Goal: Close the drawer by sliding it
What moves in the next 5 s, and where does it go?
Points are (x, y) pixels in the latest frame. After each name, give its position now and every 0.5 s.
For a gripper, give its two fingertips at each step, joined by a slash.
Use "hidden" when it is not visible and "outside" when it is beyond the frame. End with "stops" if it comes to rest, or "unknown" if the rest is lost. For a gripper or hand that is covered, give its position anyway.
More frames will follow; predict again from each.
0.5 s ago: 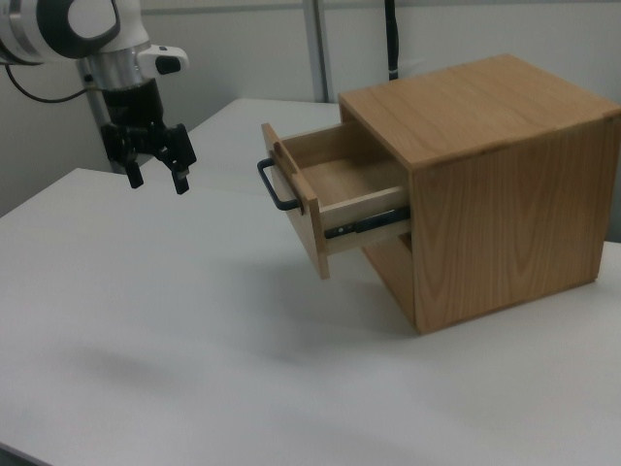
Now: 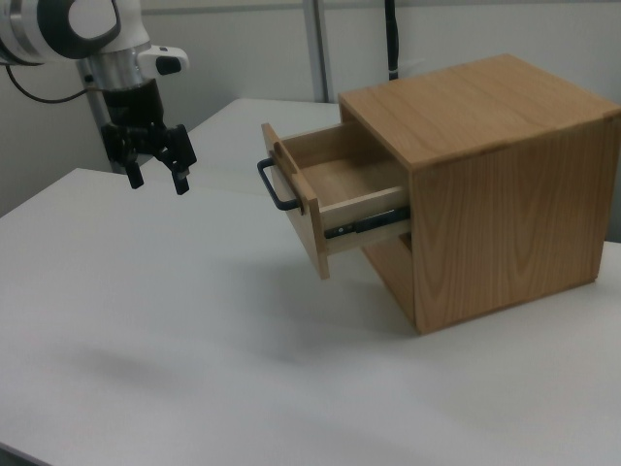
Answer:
wooden drawer with black handle: (355, 183) (355, 183) (355, 183) (355, 183) (355, 183) (355, 183) (358, 182) (387, 173) (416, 165) (437, 159) (437, 159)
gripper: (184, 192)/(142, 188) (184, 192)/(142, 188) (183, 193)/(142, 188) (169, 198)/(156, 197) (173, 196)/(172, 196) (214, 207)/(213, 207) (252, 214)/(251, 213) (294, 208)/(294, 207) (342, 185)/(342, 184) (358, 176)/(357, 175) (348, 177)/(347, 176)

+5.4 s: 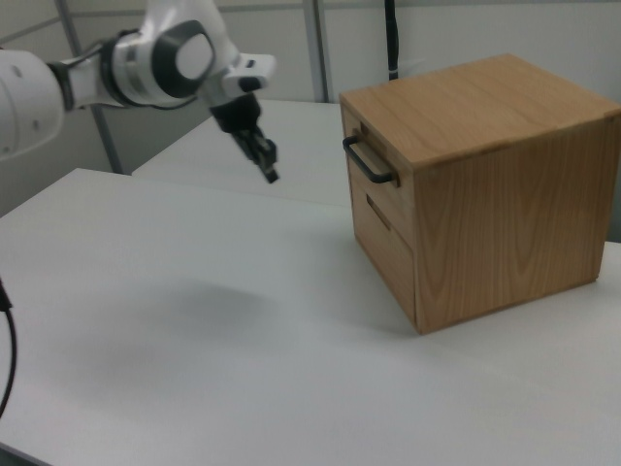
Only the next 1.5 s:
gripper: (275, 181)/(274, 180) (202, 191)/(201, 191) (180, 206)/(172, 204) (196, 204)/(158, 197)

